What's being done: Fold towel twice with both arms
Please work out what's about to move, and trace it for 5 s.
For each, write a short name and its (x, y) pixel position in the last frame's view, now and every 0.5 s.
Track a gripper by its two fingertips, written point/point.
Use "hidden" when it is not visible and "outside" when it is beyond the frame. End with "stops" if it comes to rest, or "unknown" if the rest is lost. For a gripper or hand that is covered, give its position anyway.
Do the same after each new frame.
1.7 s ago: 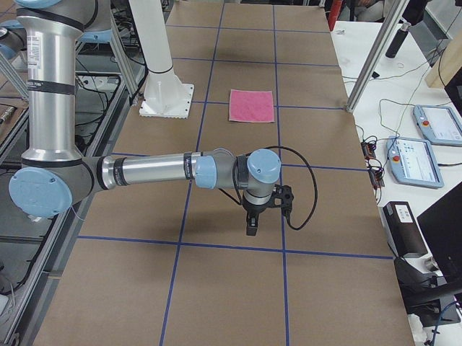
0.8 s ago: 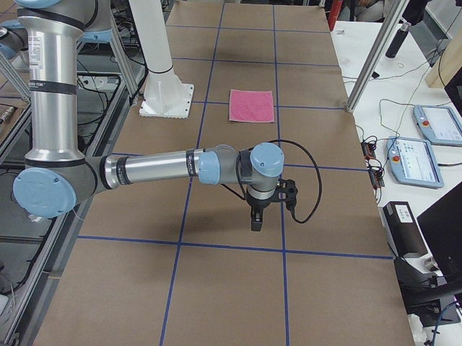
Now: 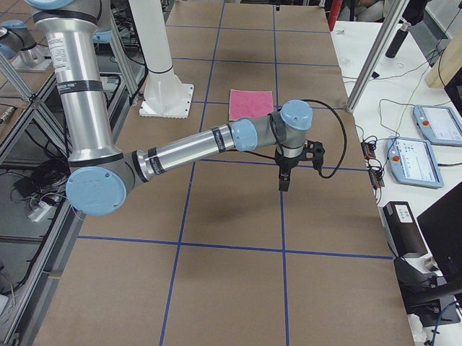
robot's left gripper: (277, 2)/(276, 9) (271, 34)/(272, 39) (255, 61)/(260, 65) (237, 78)/(243, 82) (230, 85)/(234, 90) (227, 88)/(231, 93) (228, 90)/(231, 93) (229, 91)/(230, 93) (230, 91)/(230, 91) (232, 87)/(235, 90) (231, 85)/(236, 90)
robot's right gripper: (282, 168)/(282, 190) (287, 138)/(287, 157) (280, 127)/(281, 146) (276, 125)/(276, 143) (275, 123)/(275, 141) stops

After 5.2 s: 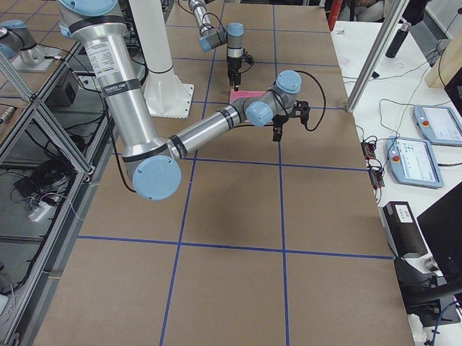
robot's left gripper: (231, 86)/(235, 90) (230, 87)/(234, 92) (230, 89)/(233, 93) (230, 90)/(233, 94) (231, 91)/(232, 92) (232, 91)/(232, 91) (238, 89)/(238, 89) (244, 87)/(244, 87) stops
robot's right gripper: (275, 121)/(275, 139) (275, 121)/(275, 139) (275, 121)/(275, 139) (275, 121)/(275, 139) (275, 121)/(275, 139) (274, 121)/(274, 139) (266, 112)/(263, 129) (259, 109)/(255, 125) (252, 102)/(246, 117) (243, 95)/(235, 108) (242, 99)/(231, 110)

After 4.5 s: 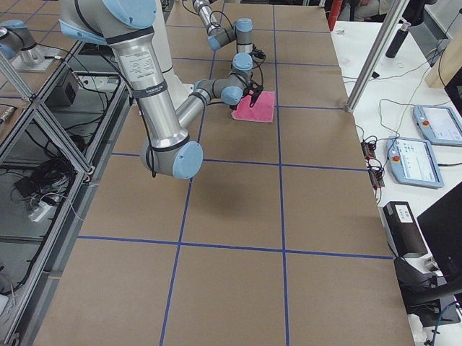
robot's left gripper: (245, 87)/(245, 87) (245, 87)/(245, 87) (245, 87)/(245, 87) (245, 87)/(245, 87) (245, 86)/(245, 86) (245, 86)/(245, 86) (246, 86)/(246, 86) (249, 84)/(249, 84) (252, 83)/(252, 83) (256, 84)/(256, 84) (261, 86)/(261, 86)
robot's right gripper: (243, 95)/(235, 108) (242, 99)/(231, 111) (240, 103)/(228, 112) (239, 107)/(226, 116) (239, 108)/(229, 114) (235, 112)/(235, 112) (236, 109)/(236, 109) (245, 109)/(245, 109) (255, 111)/(255, 111) (260, 112)/(260, 112) (264, 111)/(264, 111)

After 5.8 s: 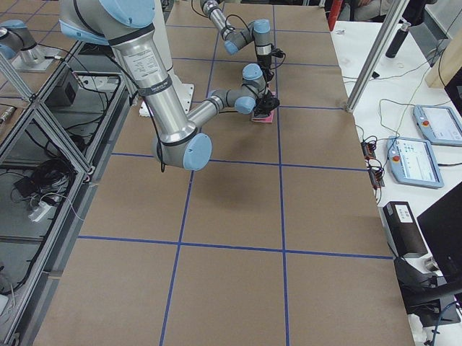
robot's left gripper: (265, 87)/(266, 87) (266, 88)/(266, 88) (263, 85)/(270, 88) (267, 79)/(277, 82) (273, 69)/(282, 73) (275, 65)/(283, 69) stops
robot's right gripper: (269, 113)/(269, 113) (269, 113)/(269, 113) (275, 107)/(265, 115) (275, 106)/(261, 116) (265, 112)/(254, 122) (257, 111)/(247, 122) (255, 109)/(246, 121) (256, 108)/(249, 121) (259, 107)/(253, 120) (261, 110)/(256, 122) (261, 111)/(256, 122)

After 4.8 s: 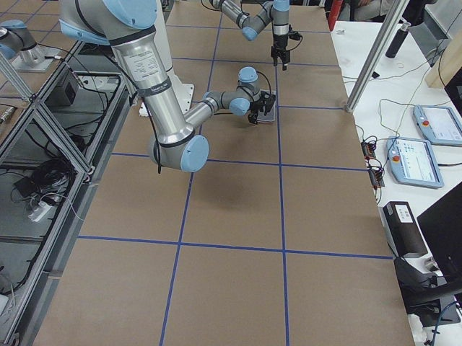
pink and grey towel: (263, 107) (263, 107) (263, 107) (262, 106) (258, 103) (249, 98) (246, 95) stops
robot's left gripper: (275, 66)/(283, 70) (275, 66)/(283, 70) (275, 65)/(283, 69) (275, 65)/(283, 69) (275, 64)/(283, 68) (275, 64)/(284, 68) (275, 64)/(283, 68) (275, 64)/(283, 68) (276, 63)/(284, 66) (269, 58)/(277, 61) (259, 58)/(267, 61)
robot's right gripper: (261, 111)/(256, 122) (261, 111)/(256, 121) (259, 113)/(256, 119) (256, 113)/(256, 113) (250, 105)/(249, 105) (236, 92)/(236, 92) (234, 82)/(234, 82) (235, 79)/(234, 80) (239, 71)/(234, 82) (252, 77)/(245, 91) (266, 89)/(260, 104)

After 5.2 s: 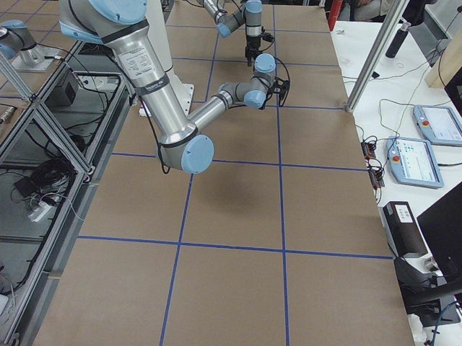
robot's left gripper: (249, 65)/(257, 69) (233, 76)/(238, 81) (227, 80)/(231, 86) (227, 81)/(230, 86) (226, 81)/(230, 86) (226, 82)/(229, 86) (226, 83)/(229, 86) (227, 83)/(228, 85) (227, 83)/(227, 83) (235, 82)/(235, 82) (250, 84)/(251, 84)

